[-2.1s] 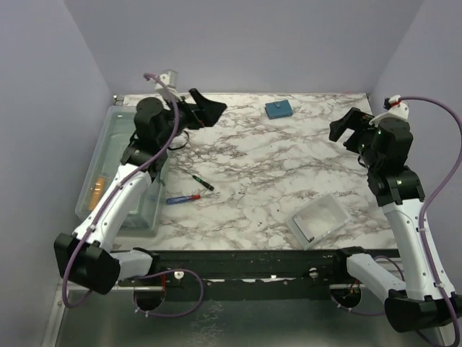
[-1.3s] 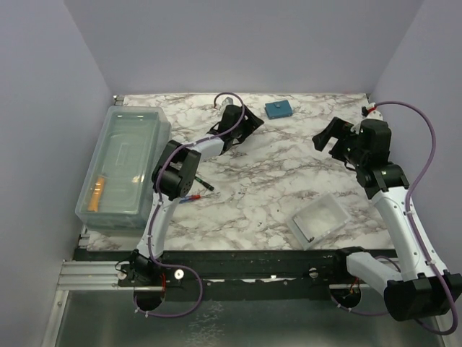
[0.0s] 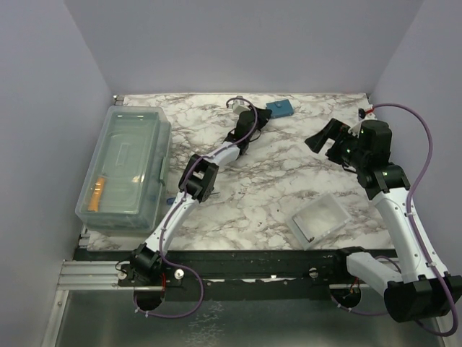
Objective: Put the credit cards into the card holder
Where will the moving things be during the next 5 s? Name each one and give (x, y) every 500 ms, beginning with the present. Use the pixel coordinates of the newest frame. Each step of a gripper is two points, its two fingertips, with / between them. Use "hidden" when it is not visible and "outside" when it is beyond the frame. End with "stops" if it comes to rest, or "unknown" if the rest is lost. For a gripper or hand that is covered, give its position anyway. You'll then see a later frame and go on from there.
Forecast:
blue card holder: (279, 108) (273, 119) (255, 145) (249, 152) (248, 150) (249, 168) (251, 197) (252, 197) (250, 197) (245, 199) (242, 207)
robot's left gripper: (265, 112)/(267, 110) (262, 121)/(262, 121) (245, 163)/(245, 163) (232, 187)/(248, 183) (220, 173)/(242, 173) (229, 166)/(251, 167) (238, 186)/(247, 185) (243, 193)/(253, 192) (239, 201)/(240, 201) (235, 196)/(235, 196) (231, 204)/(231, 204)
robot's right gripper: (308, 140)/(328, 150) (308, 142)/(329, 152) (281, 150)/(302, 156) (261, 153)/(275, 163) (255, 147)/(259, 152) (258, 167)/(258, 167) (261, 190)/(261, 190) (261, 190)/(261, 190) (261, 190)/(261, 190) (247, 189)/(263, 192) (245, 197)/(262, 198)

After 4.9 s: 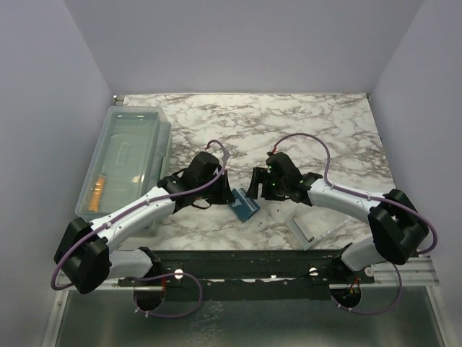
blue card holder: (244, 205) (236, 211) (235, 213) (233, 217) (226, 223) (225, 227) (230, 229) (238, 225) (241, 223) stops
robot's left gripper: (234, 200)/(234, 200) (206, 221)/(206, 221) (197, 216)/(213, 210) (211, 205)/(221, 202) (213, 205)/(216, 204) (212, 222)/(216, 220) (231, 211)/(234, 210) (230, 205)/(236, 203) (225, 222)/(228, 221) stops
robot's right gripper: (247, 195)/(264, 197) (243, 200)/(256, 201) (236, 204)/(244, 204) (220, 212)/(227, 212) (217, 223)/(225, 224) (218, 231)/(222, 231) (218, 230)/(226, 230) (223, 222)/(232, 223) (231, 220)/(246, 221) (241, 216)/(258, 218) (243, 217)/(260, 217)

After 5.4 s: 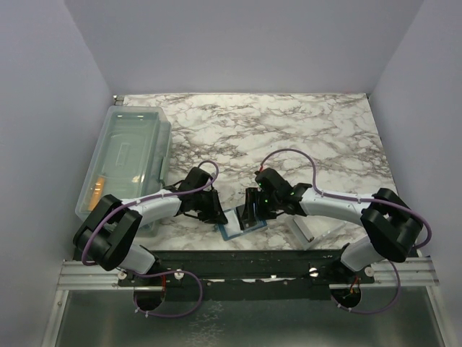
robot's left gripper: (225, 222)/(227, 221) (225, 222)/(227, 221) (220, 221)/(223, 220) (215, 221)/(221, 219) (219, 213)/(225, 211) (229, 214)/(232, 213) (229, 218)/(231, 218) stops
robot's right gripper: (242, 218)/(254, 219) (226, 218)/(236, 218) (225, 220)/(239, 219) (228, 222)/(241, 219) (233, 222)/(245, 220) (233, 222)/(245, 220) (233, 222)/(249, 219) (235, 221)/(252, 219) (242, 223)/(253, 221) (250, 223)/(258, 222) (244, 221)/(251, 220)

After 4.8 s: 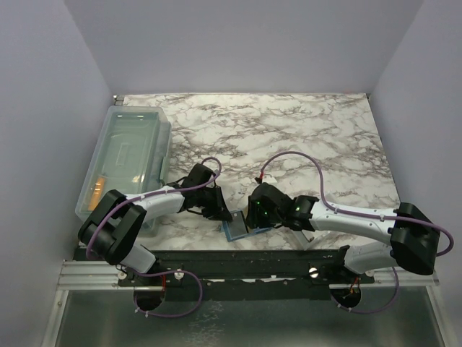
robot's right gripper: (246, 222)/(255, 221) (243, 221)/(247, 220) (238, 224)/(245, 222) (234, 226)/(246, 224) (237, 227)/(243, 226) (234, 228)/(246, 225) (237, 226)/(240, 226) (238, 226)/(240, 226) (238, 226)/(240, 226) (237, 226)/(241, 226) (240, 227)/(249, 226)

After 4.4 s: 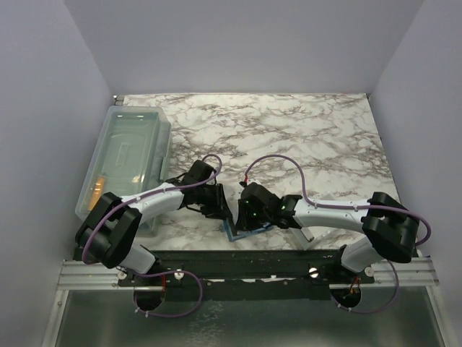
blue card holder: (248, 225) (248, 224) (248, 224) (248, 223) (241, 224) (236, 225) stops
robot's left gripper: (226, 218)/(232, 216) (225, 219)/(231, 218) (225, 219)/(231, 218) (224, 218)/(232, 216) (233, 206)/(240, 205) (231, 206)/(242, 204) (246, 211)/(257, 210) (248, 211)/(258, 210) (248, 211)/(259, 210) (251, 207)/(261, 207) (248, 203)/(259, 203)
robot's right gripper: (238, 226)/(240, 226) (238, 227)/(247, 226) (250, 222)/(264, 220) (264, 220)/(277, 218) (256, 219)/(262, 219) (249, 208)/(270, 208) (283, 209)/(308, 218) (297, 198)/(317, 214) (299, 195)/(316, 213) (296, 198)/(308, 213) (295, 203)/(305, 216)

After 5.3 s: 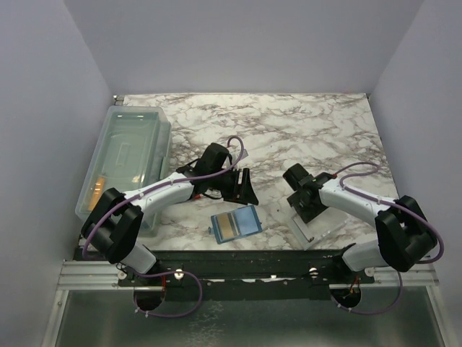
clear plastic card tray: (318, 220) (316, 218) (310, 207) (306, 196) (305, 187) stops
robot's left gripper: (248, 203)/(258, 203) (248, 202)/(258, 202) (247, 201)/(257, 201) (247, 193)/(257, 193) (244, 193)/(254, 193) (244, 194)/(254, 193) (243, 194)/(254, 194) (246, 197)/(256, 196) (263, 199)/(271, 194) (277, 196)/(282, 191) (275, 197)/(279, 194)
robot's right gripper: (294, 206)/(303, 218) (296, 209)/(299, 212) (291, 202)/(293, 203) (290, 188)/(292, 189) (289, 176)/(292, 181) (286, 165)/(294, 175) (279, 163)/(302, 169) (285, 172)/(308, 171) (286, 173)/(308, 174) (308, 174)/(313, 175) (321, 182)/(321, 182)

